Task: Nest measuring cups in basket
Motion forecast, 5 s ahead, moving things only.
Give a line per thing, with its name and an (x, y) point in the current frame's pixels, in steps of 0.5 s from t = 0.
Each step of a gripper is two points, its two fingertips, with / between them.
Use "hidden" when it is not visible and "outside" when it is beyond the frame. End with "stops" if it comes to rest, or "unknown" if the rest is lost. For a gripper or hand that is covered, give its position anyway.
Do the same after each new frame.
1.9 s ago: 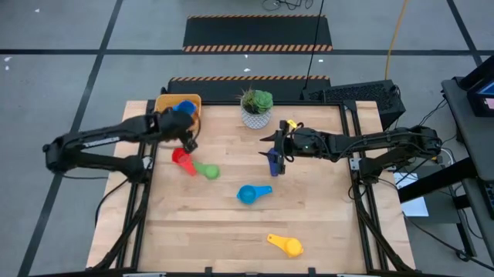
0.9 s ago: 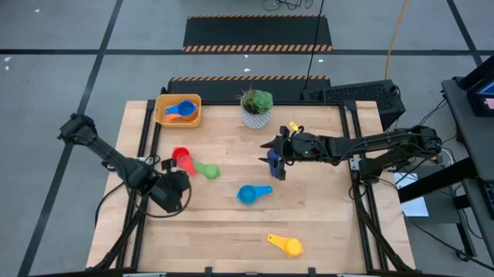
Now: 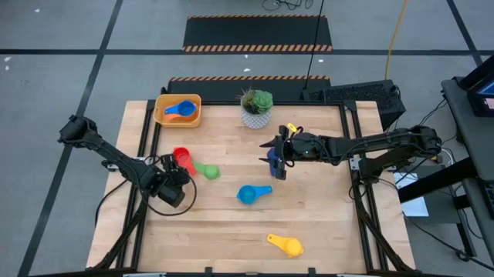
robot's left gripper: (182, 169)/(184, 182) (183, 166)/(185, 175) (188, 170)/(188, 174) (198, 170)/(198, 171) (214, 169)/(214, 169) (215, 175)/(215, 175) (194, 167)/(194, 170) (190, 158)/(189, 168) (182, 154)/(180, 163) (185, 151)/(184, 155) (187, 152)/(187, 152)
robot's right gripper: (259, 157)/(260, 146) (259, 157)/(260, 146) (259, 158)/(260, 147) (259, 158)/(260, 147) (257, 157)/(259, 146) (250, 164)/(251, 153) stops

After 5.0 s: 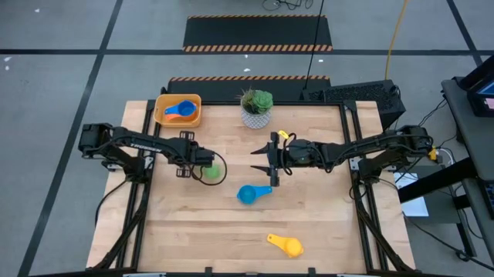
red measuring cup: hidden hidden hidden hidden (206, 158) (225, 177) (229, 192) (230, 198) (233, 194) (233, 194) (240, 177)
robot's left gripper: (187, 152)/(187, 152) (182, 160)/(183, 164) (178, 155)/(182, 167) (181, 164)/(181, 164) (200, 163)/(200, 164) (222, 179)/(222, 179) (223, 198)/(222, 198) (223, 199)/(223, 200) (227, 197)/(226, 197) (232, 191)/(229, 194) (238, 168)/(234, 181)
robot's right gripper: (250, 165)/(251, 153) (251, 165)/(251, 154) (251, 165)/(251, 154) (250, 165)/(251, 153) (250, 164)/(251, 152) (248, 177)/(248, 164) (245, 191)/(243, 175) (232, 201)/(228, 185) (229, 195)/(227, 186) (229, 189)/(229, 188) (236, 175)/(236, 175)

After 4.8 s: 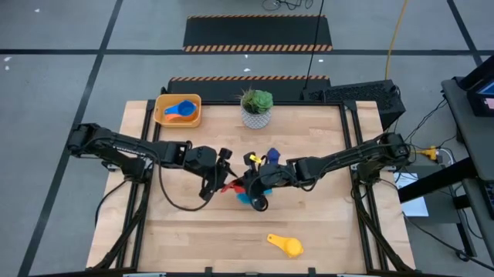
red measuring cup: (237, 185) (244, 164) (254, 140) (253, 131) (243, 144) (242, 149) (241, 169) (241, 176) (241, 173) (246, 152) (243, 145)
robot's left gripper: (238, 176)/(233, 186) (232, 158)/(231, 173) (224, 147)/(227, 161) (224, 139)/(228, 149) (230, 139)/(232, 147) (234, 142)/(235, 145) (232, 158)/(232, 158) (230, 175)/(230, 175) (231, 172)/(231, 173) (219, 152)/(221, 162) (216, 146)/(220, 158)
robot's right gripper: (233, 181)/(233, 181) (241, 161)/(241, 161) (255, 133)/(255, 133) (253, 125)/(253, 125) (242, 139)/(242, 139) (240, 144)/(240, 144) (248, 163)/(248, 157) (252, 181)/(250, 172) (250, 179)/(250, 178) (252, 161)/(252, 161) (246, 157)/(246, 157)

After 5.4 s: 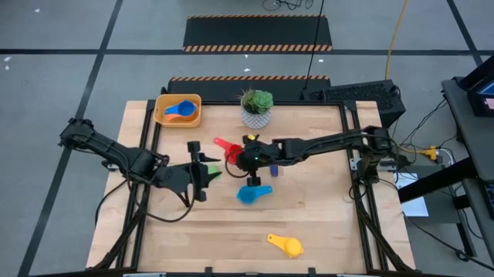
red measuring cup: (231, 152) (228, 161) (229, 164) (229, 167) (230, 169) (228, 170) (229, 164) (230, 161) (230, 154) (228, 150) (227, 150)
robot's left gripper: (221, 160)/(222, 172) (223, 171)/(223, 181) (225, 174)/(222, 184) (228, 165)/(226, 174) (227, 169)/(223, 178) (221, 167)/(216, 176) (216, 160)/(214, 169) (210, 153)/(211, 162) (205, 151)/(207, 161) (207, 149)/(209, 156) (209, 147)/(210, 154)
robot's right gripper: (236, 164)/(236, 164) (234, 172)/(234, 172) (234, 175)/(234, 175) (234, 178)/(234, 178) (237, 180)/(237, 180) (238, 178)/(238, 178) (239, 175)/(238, 175) (239, 169)/(239, 168) (237, 164)/(237, 164) (234, 159)/(234, 159) (234, 158)/(234, 158)

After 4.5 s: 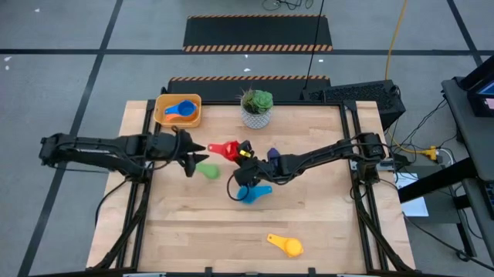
red measuring cup: (228, 150) (227, 150) (226, 151) (227, 149) (223, 145) (225, 152) (227, 151) (229, 149) (233, 150) (236, 159) (240, 165)
robot's left gripper: (206, 148)/(209, 156) (209, 148)/(210, 155) (213, 149)/(214, 153) (215, 151)/(215, 152) (212, 153)/(213, 153) (214, 158)/(214, 158) (214, 160)/(214, 161) (212, 146)/(214, 156) (212, 156)/(214, 168) (231, 172)/(230, 182) (240, 174)/(235, 182)
robot's right gripper: (234, 159)/(234, 159) (234, 158)/(234, 158) (234, 159)/(234, 159) (234, 161)/(234, 161) (232, 159)/(232, 150) (234, 149)/(235, 142) (234, 147)/(234, 146) (237, 141)/(237, 141) (240, 144)/(240, 144) (241, 154)/(241, 153) (248, 159)/(248, 158)

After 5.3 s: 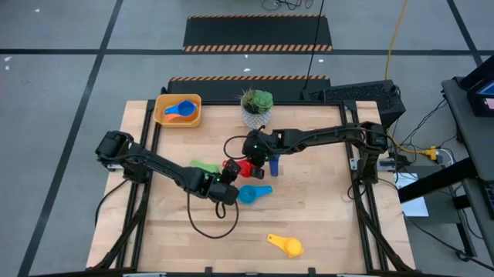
red measuring cup: (242, 167) (242, 160) (239, 167) (236, 168) (214, 140) (187, 108) (187, 105) (203, 117) (219, 128) (225, 125) (229, 118)
robot's left gripper: (237, 173)/(233, 179) (229, 164)/(224, 166) (227, 158)/(223, 161) (228, 159)/(228, 159) (208, 134)/(208, 134) (168, 99)/(168, 99) (167, 94)/(167, 94) (191, 105)/(191, 106) (207, 118)/(207, 119) (210, 121)/(210, 122) (198, 107)/(202, 113)
robot's right gripper: (247, 160)/(247, 159) (247, 154)/(248, 153) (245, 162)/(246, 161) (243, 164)/(243, 163) (244, 143)/(246, 135) (249, 132)/(251, 122) (250, 133)/(253, 123) (242, 131)/(245, 120) (233, 139)/(234, 126) (229, 141)/(230, 137) (231, 130)/(231, 130)

